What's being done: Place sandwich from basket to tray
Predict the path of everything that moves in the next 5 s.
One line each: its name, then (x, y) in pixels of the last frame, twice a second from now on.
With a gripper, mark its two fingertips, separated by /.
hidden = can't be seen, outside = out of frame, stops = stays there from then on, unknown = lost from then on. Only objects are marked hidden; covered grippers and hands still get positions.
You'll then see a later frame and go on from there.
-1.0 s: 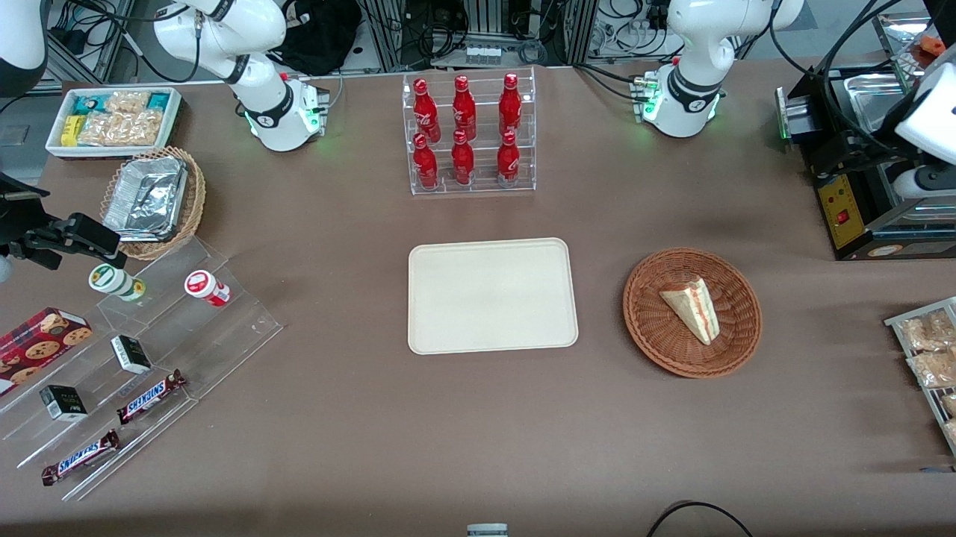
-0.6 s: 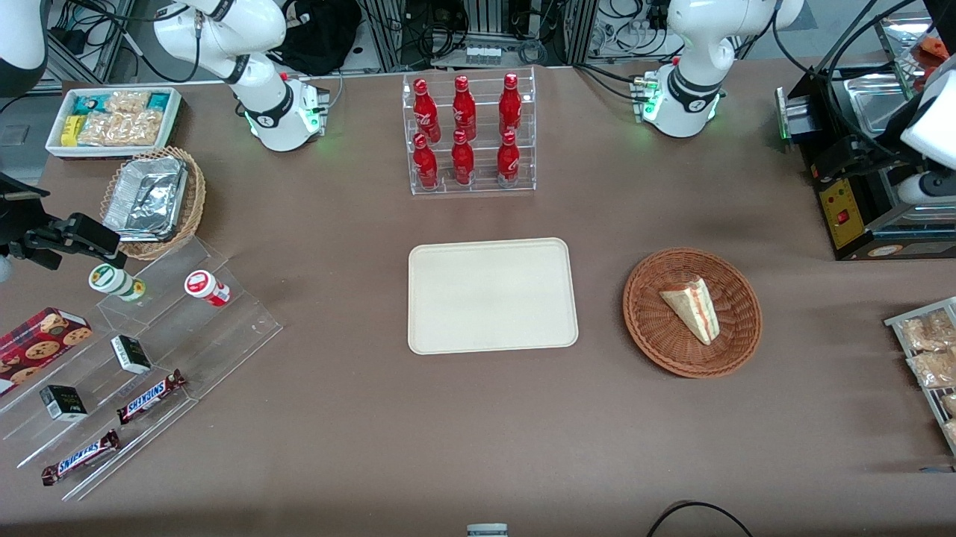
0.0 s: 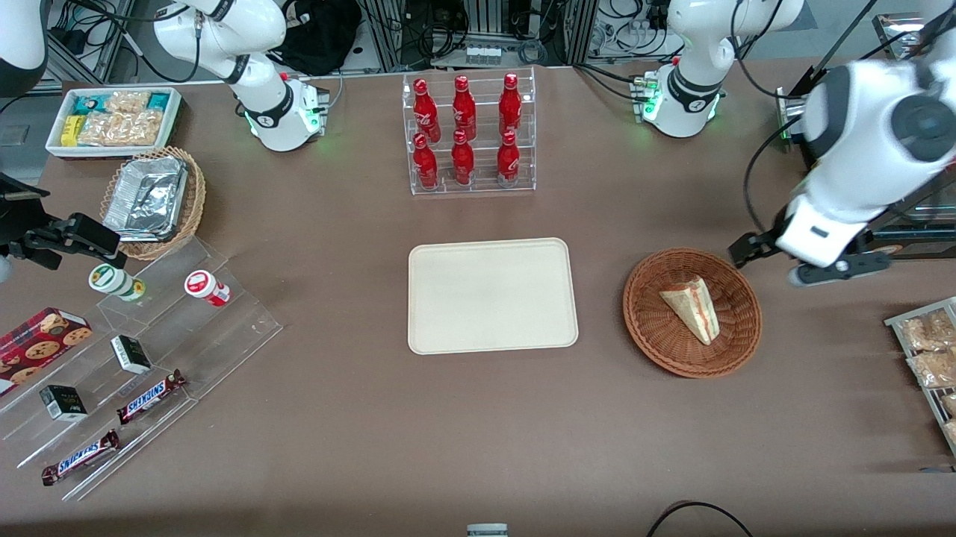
triangular sandwich: (693, 309) (693, 309) (693, 309) (693, 310) (693, 313) (678, 311) (632, 299) (554, 290) (496, 285) stops
gripper: (739, 264)/(789, 254) (703, 279)/(739, 258) (685, 296)/(714, 272) (673, 302)/(701, 279) (671, 307)/(698, 285) (689, 305)/(698, 299) (662, 281)/(668, 277) (529, 262)/(536, 260) (491, 263)/(497, 262) (490, 263)/(501, 263) (478, 265)/(518, 260)

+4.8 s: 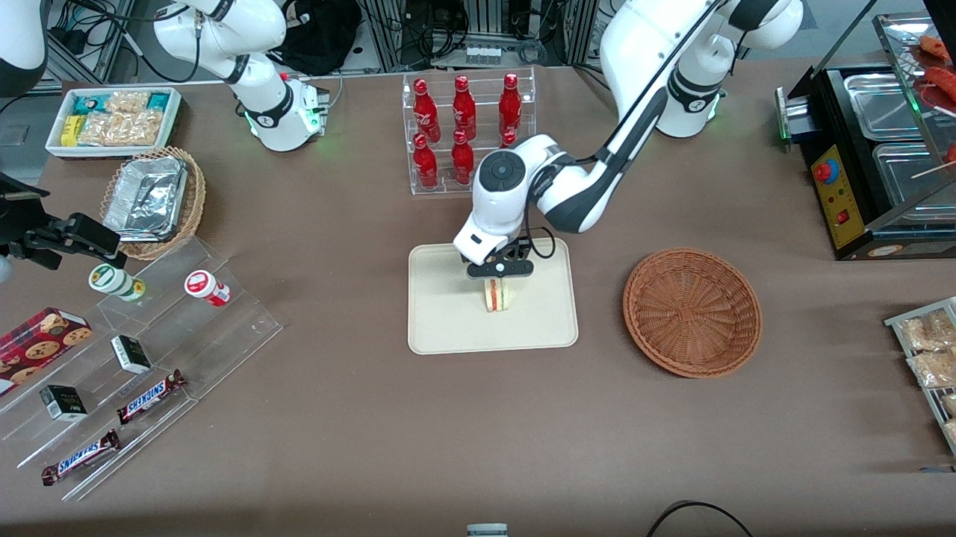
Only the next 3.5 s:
gripper: (479, 266)/(508, 264) (533, 254)/(579, 240) (690, 204)/(743, 189) (786, 180)/(845, 179) (752, 184)/(814, 189) (782, 188)/(849, 189) (791, 203)/(855, 203) (795, 216)/(858, 217)

